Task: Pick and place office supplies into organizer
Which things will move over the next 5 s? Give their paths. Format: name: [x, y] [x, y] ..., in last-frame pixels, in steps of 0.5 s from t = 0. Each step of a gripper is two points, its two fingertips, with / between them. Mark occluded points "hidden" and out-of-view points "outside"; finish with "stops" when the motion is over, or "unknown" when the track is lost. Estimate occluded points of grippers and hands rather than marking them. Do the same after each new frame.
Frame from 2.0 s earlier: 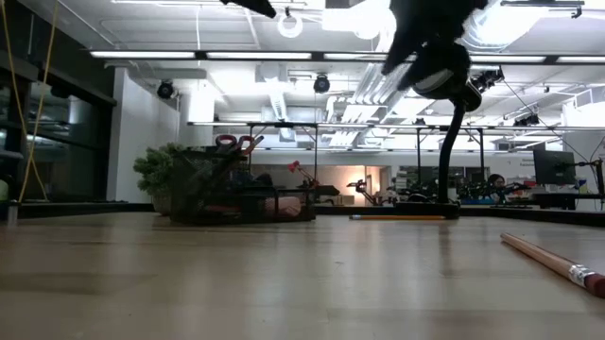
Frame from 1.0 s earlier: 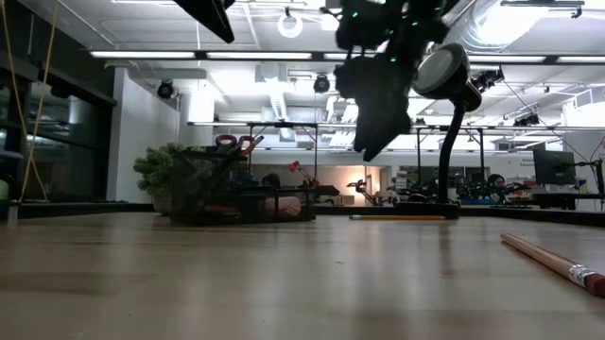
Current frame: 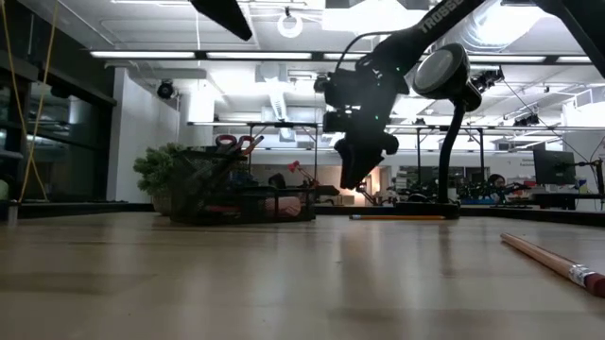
yellow pencil with eraser: [397, 217] [397, 217] [397, 217] [397, 217] [397, 217] [398, 217] [402, 217] [386, 217] [357, 216] stops
robot's left gripper: [248, 42]/[249, 41] [260, 58]/[260, 57] [260, 59]/[260, 57] [261, 59]/[261, 57] [260, 59]/[261, 57] [260, 59]/[261, 57] [260, 59]/[261, 57] [259, 60]/[259, 59] [235, 52]/[234, 50] [209, 20]/[209, 17] [214, 29]/[215, 26]
robot's right gripper: [348, 189]/[342, 188] [349, 192]/[343, 191] [356, 215]/[350, 213] [354, 217]/[349, 215] [356, 221]/[352, 219] [354, 221]/[351, 220] [351, 220]/[351, 220] [337, 197]/[337, 197] [299, 131]/[299, 131] [304, 144]/[305, 145] [335, 197]/[339, 197]

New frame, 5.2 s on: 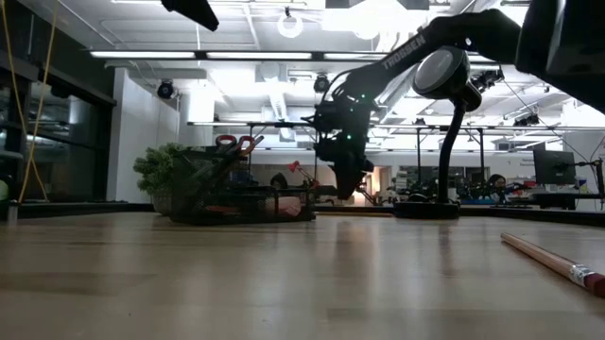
yellow pencil with eraser: [353, 214] [353, 214] [353, 214] [353, 214] [352, 214] [351, 214] [344, 216] [338, 217] stops
robot's right gripper: [340, 199]/[345, 200] [352, 211]/[358, 212] [354, 215]/[357, 216] [354, 216]/[355, 216] [352, 217]/[353, 217] [350, 216]/[350, 216] [348, 205]/[348, 205] [319, 198]/[321, 200] [326, 203]/[329, 204] [355, 204]/[358, 204] [354, 200]/[358, 202]

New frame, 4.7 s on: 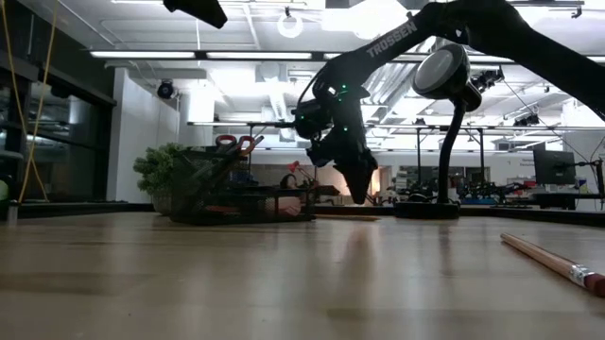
yellow pencil with eraser: [337, 217] [337, 217] [337, 217] [337, 217] [337, 217] [336, 217] [335, 216] [333, 216] [319, 200] [292, 149] [276, 67]
robot's left gripper: [221, 27]/[224, 23] [221, 27]/[224, 23] [219, 29]/[223, 27] [226, 21]/[231, 18] [228, 19]/[233, 16] [228, 19]/[233, 16] [228, 19]/[233, 16] [228, 19]/[233, 16] [227, 21]/[232, 17] [225, 22]/[230, 19] outside
robot's right gripper: [361, 203]/[364, 203] [355, 197]/[358, 199] [366, 201]/[369, 203] [382, 220]/[385, 221] [373, 221]/[376, 221] [368, 225]/[369, 225] [370, 228]/[370, 228] [368, 219]/[368, 219] [354, 209]/[354, 210] [322, 161]/[322, 161] [291, 73]/[291, 73]

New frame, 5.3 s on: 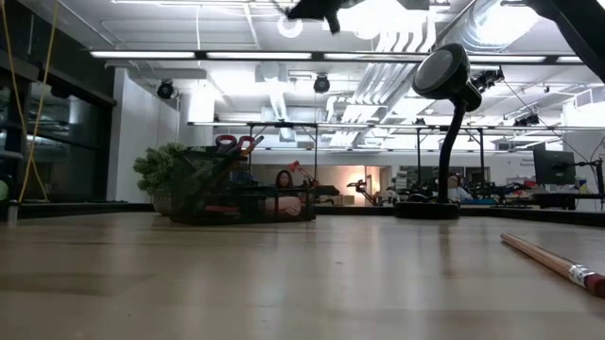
yellow pencil with eraser: [278, 7] hidden hidden hidden [319, 238] [319, 239] [321, 239] [324, 239] stops
robot's left gripper: outside outside outside outside outside outside outside [204, 35]/[199, 33] [136, 55]/[128, 54] [151, 33]/[144, 30] [152, 34]/[145, 32]
robot's right gripper: [288, 19]/[288, 19] outside outside outside outside outside [290, 21]/[290, 23] [335, 157]/[339, 160] [365, 169]/[373, 171] [446, 177]/[454, 176] [495, 214]/[503, 213]

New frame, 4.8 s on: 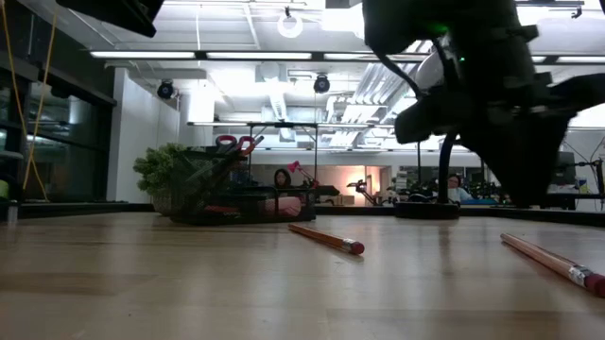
robot's left gripper: [152, 34]/[145, 32] [152, 34]/[145, 32] [153, 33]/[146, 31] [161, 47]/[156, 43] [173, 77]/[170, 72] [158, 96]/[153, 91] [156, 95]/[150, 90] [157, 94]/[151, 89] [158, 94]/[152, 90] stops
robot's right gripper: [520, 206]/[529, 204] [523, 176]/[528, 177] [581, 77]/[572, 83] [565, 138]/[552, 141] [587, 158]/[540, 159] [561, 254]/[498, 240] outside/[567, 215] outside/[579, 245] outside/[569, 284] outside/[558, 284] outside

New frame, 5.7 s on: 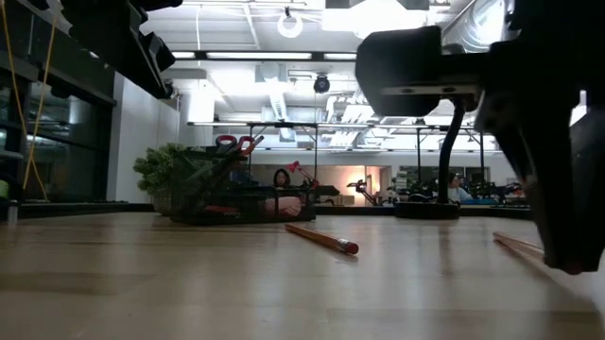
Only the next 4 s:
yellow pencil with eraser: [536, 251] [489, 206] [450, 158] [367, 91] [278, 57] [218, 61] [209, 82] [196, 123] [188, 147]
robot's left gripper: [162, 97]/[157, 93] [149, 103]/[143, 99] [113, 85]/[103, 81] [103, 68]/[92, 64] [41, 44]/[23, 38] outside outside stops
robot's right gripper: [569, 268]/[566, 268] [513, 203]/[512, 203] [435, 107]/[435, 107] [363, 33]/[363, 33] outside outside [197, 14]/[197, 14] [178, 62]/[178, 62] [181, 103]/[181, 103]

